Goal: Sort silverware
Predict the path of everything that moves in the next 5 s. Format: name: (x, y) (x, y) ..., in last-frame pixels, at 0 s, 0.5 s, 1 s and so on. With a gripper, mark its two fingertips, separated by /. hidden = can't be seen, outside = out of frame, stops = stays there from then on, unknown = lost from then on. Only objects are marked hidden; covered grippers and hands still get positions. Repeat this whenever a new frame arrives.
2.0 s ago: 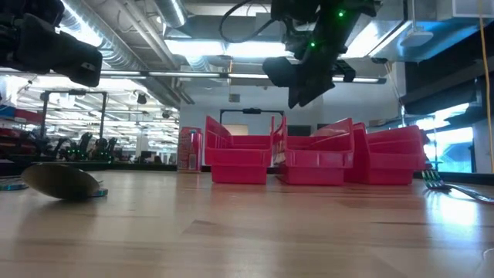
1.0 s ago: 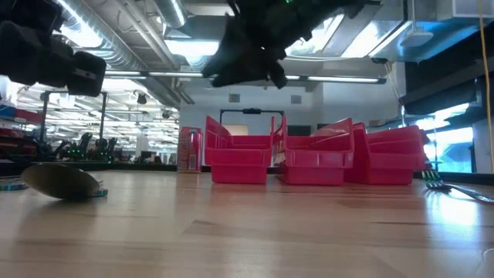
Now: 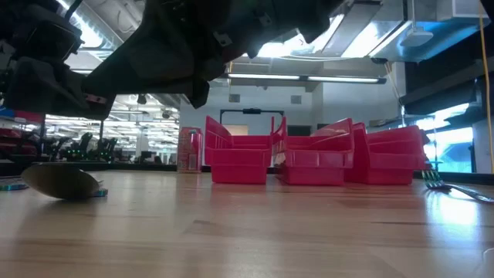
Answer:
metal spoon: (60, 181) (60, 184) (60, 187) stops
robot's left gripper: (86, 116)/(86, 116) (85, 136)/(85, 136) (92, 138)/(92, 138) (92, 139)/(92, 139) (90, 125)/(90, 125) (79, 144)/(79, 144) (86, 157)/(67, 152) (65, 127)/(57, 97) (86, 144)/(86, 121) (94, 128)/(92, 102) (95, 126)/(94, 100)
robot's right gripper: (89, 79)/(89, 79) (52, 130)/(53, 130) (70, 155)/(70, 155) (41, 182)/(41, 182) (57, 199)/(58, 199) (60, 198)/(60, 198) stops

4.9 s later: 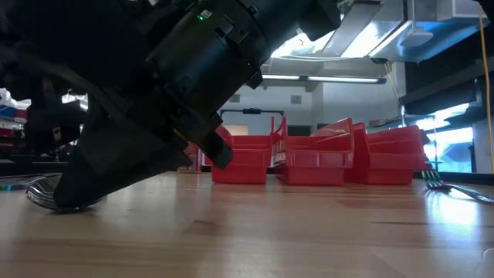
metal spoon: (62, 190) (62, 190) (62, 190) (62, 190) (63, 188) (72, 181) (115, 157) (204, 69) (273, 15) (293, 22) (302, 37)
robot's left gripper: (94, 124)/(92, 97) (100, 136)/(99, 110) (107, 150)/(107, 127) (107, 145)/(107, 130) (110, 130)/(110, 129) (109, 131)/(109, 131) (129, 113)/(129, 113) (185, 38)/(185, 38) (247, 7)/(247, 7) (276, 16)/(276, 16) (275, 24)/(275, 24)
robot's right gripper: (63, 199)/(63, 199) (63, 199)/(63, 199) (63, 199)/(63, 199) (63, 199)/(63, 199) (63, 199)/(63, 199) (5, 141)/(44, 152) outside/(100, 2) outside outside outside outside

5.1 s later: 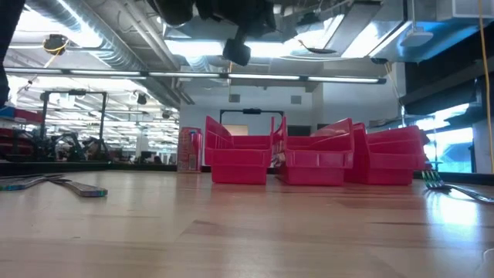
metal spoon: (303, 40) (299, 45) (310, 59) (290, 71) (289, 90) (293, 99) (295, 107) (297, 112) (298, 114) stops
robot's left gripper: (273, 27)/(273, 27) (280, 25)/(280, 25) (293, 30)/(293, 30) (278, 39)/(278, 39) (282, 57)/(282, 57) (286, 67)/(286, 67) (292, 75)/(292, 75) (296, 80)/(296, 80) (298, 81)/(298, 81) (294, 79)/(294, 79) (301, 82)/(301, 82)

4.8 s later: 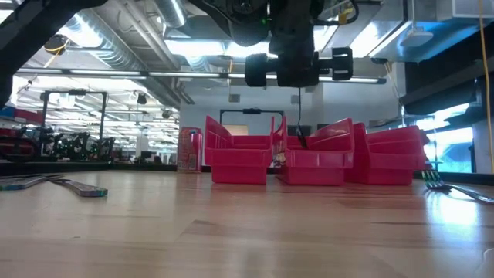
metal spoon: (300, 115) (299, 116) (298, 115) (308, 131) (316, 141) stops
robot's left gripper: (299, 82)/(299, 82) (300, 83)/(300, 83) (297, 81)/(297, 81) (288, 78)/(293, 78) (289, 81)/(305, 81) (295, 82)/(308, 81) (305, 70)/(306, 70) (313, 23)/(313, 23) (315, 19)/(315, 19) outside outside

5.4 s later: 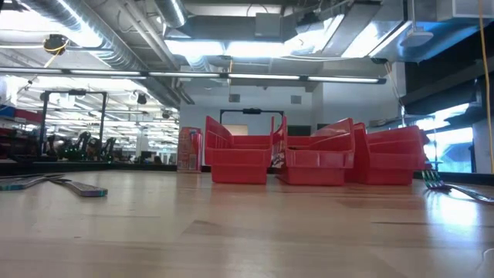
robot's left gripper: outside outside outside (132, 61)/(132, 61) (100, 125)/(100, 125) (98, 162)/(98, 162) (89, 164)/(89, 164) (86, 178)/(86, 178) (84, 185)/(84, 185) (118, 156)/(118, 156) (96, 165)/(96, 165)
robot's right gripper: outside outside outside outside (121, 14)/(137, 31) (123, 34)/(138, 49) (130, 46)/(144, 59) (134, 53)/(148, 65) (158, 44)/(171, 55) outside outside

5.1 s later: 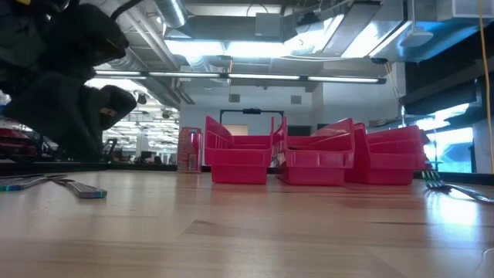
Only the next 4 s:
iridescent table knife: (80, 188) (80, 188) (80, 188) (83, 189) (93, 191) (115, 191) (159, 191) (207, 191) (264, 195)
robot's left gripper: (97, 162)/(97, 162) (86, 185)/(86, 185) (94, 181)/(94, 181) (95, 186)/(95, 186) (91, 214)/(91, 214) (123, 204)/(123, 204) (181, 212)/(181, 212) (236, 189)/(236, 189) (316, 199)/(316, 199)

